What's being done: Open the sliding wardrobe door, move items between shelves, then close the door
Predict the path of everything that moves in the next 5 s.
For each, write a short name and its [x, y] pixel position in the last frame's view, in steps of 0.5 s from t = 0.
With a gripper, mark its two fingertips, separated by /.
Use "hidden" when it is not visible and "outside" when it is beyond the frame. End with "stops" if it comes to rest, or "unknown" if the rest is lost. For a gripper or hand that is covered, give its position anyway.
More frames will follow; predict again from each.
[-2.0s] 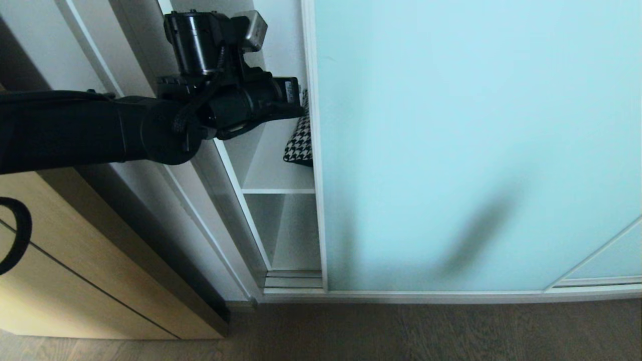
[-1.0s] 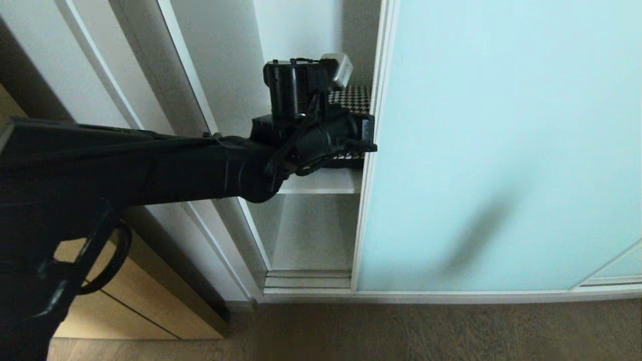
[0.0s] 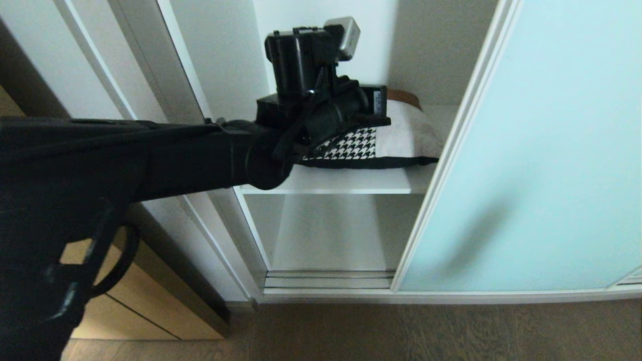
light blue sliding door: [545, 162] [563, 177] [572, 193] [580, 208] [586, 218] [590, 225] stops
robot's left gripper: [375, 86]/[376, 86] [248, 28]/[249, 27] [101, 97]/[102, 97] outside outside outside stops

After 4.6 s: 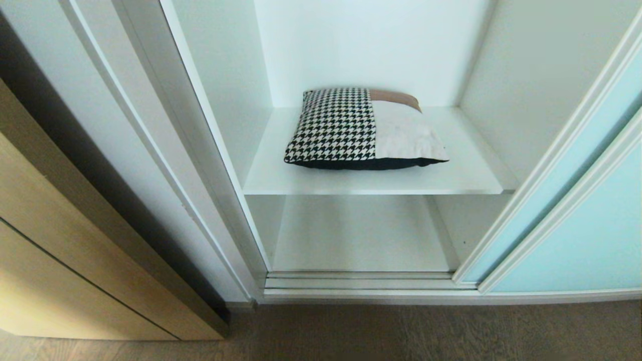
robot's right gripper: outside outside outside outside outside outside outside outside [553, 106]/[554, 107] [470, 144]/[471, 145] [454, 150]/[471, 163]

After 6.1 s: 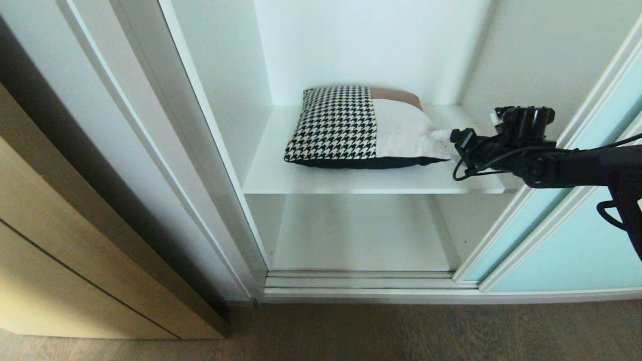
houndstooth patchwork cushion: [363, 128] [363, 128] [363, 128] [363, 128] [363, 128] [361, 129] [366, 133] [379, 141] [388, 146] [395, 149] [395, 152]
robot's right gripper: [431, 129]/[445, 151] [419, 124]/[432, 144] [413, 130]/[426, 152] [414, 124]/[426, 146] [413, 130]/[424, 149] [415, 139]/[416, 141] [423, 150]/[425, 153] [443, 155]/[445, 158] [454, 159]/[456, 162] [466, 163]/[467, 166] [458, 184]/[460, 187]

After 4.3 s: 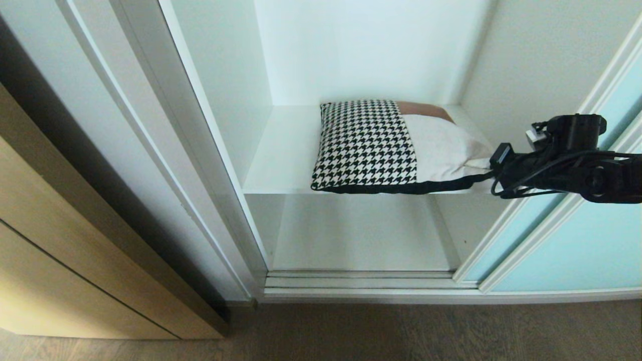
robot's left gripper: outside outside outside outside [139, 183]/[139, 183] [278, 177]/[279, 177] [309, 194]/[316, 192] [311, 183]/[331, 172] [305, 183]/[328, 171] [303, 172]/[328, 158] [316, 162]/[340, 149]
robot's right gripper: [465, 160]/[467, 164] [461, 180]/[463, 183] [454, 185]/[456, 188] [456, 185]/[458, 188] [455, 177]/[458, 180] [456, 174]/[458, 176] [455, 174]/[457, 177] [457, 176]/[459, 179] [460, 174]/[462, 177] [464, 179]/[466, 182] [462, 184]/[464, 187]

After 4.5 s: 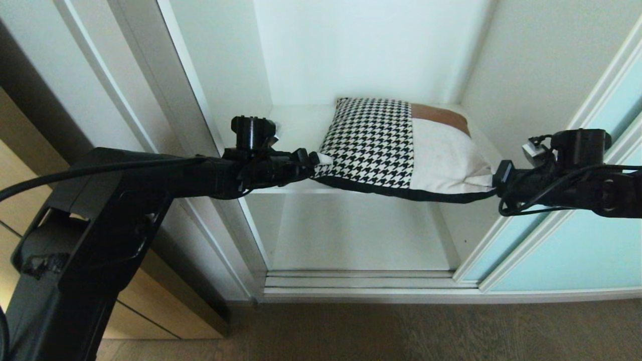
light blue sliding door: [592, 230] [592, 230] [592, 230] [592, 230] [592, 230] [592, 230] [592, 230] [592, 230] [592, 228] [592, 220] [590, 199]
houndstooth patchwork cushion: [399, 152] [401, 153] [403, 154] [402, 158] [400, 162] [399, 169] [406, 194] [428, 241] [440, 294] [442, 300] [443, 306]
robot's left gripper: [304, 171]/[329, 157] [317, 163]/[341, 150] [321, 173]/[344, 161] [327, 170]/[336, 165] [327, 170]/[330, 169] [322, 179]/[326, 177] [320, 197]/[324, 196] [311, 221]/[316, 221] [296, 246]/[301, 247] [298, 263]/[303, 265] [302, 270]/[307, 271]
robot's right gripper: [464, 179]/[466, 182] [462, 184]/[464, 187] [462, 183]/[463, 186] [460, 185]/[462, 188] [461, 185]/[463, 188] [468, 183]/[469, 186] [483, 186]/[484, 190] [526, 214]/[526, 218] [572, 263]/[570, 266] [574, 272]/[572, 275] [566, 274]/[564, 277]

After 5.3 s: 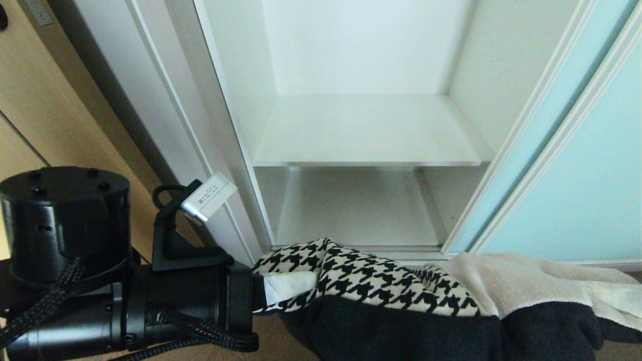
houndstooth patchwork cushion: [444, 310] [441, 308] [433, 310] [424, 302] [415, 295] [408, 292] [404, 289] [393, 253] [382, 212] [370, 171] [361, 197]
robot's left gripper: [309, 275]/[315, 277] [311, 280]/[316, 283] [312, 282]/[318, 283] [317, 284]/[323, 286] [322, 278]/[328, 279] [322, 278]/[328, 279] [324, 284]/[330, 285] [326, 278]/[332, 279] [317, 214]/[323, 213] [307, 164]/[312, 163] [309, 201]/[314, 200]
robot's right gripper: [558, 277]/[557, 280] [551, 280]/[550, 283] [531, 272]/[531, 275] [503, 254]/[504, 257] [478, 249]/[480, 253] [467, 253]/[469, 256] [460, 252]/[462, 256] [451, 248]/[454, 251] [429, 194]/[432, 197] [418, 138]/[421, 141] [407, 182]/[410, 184]

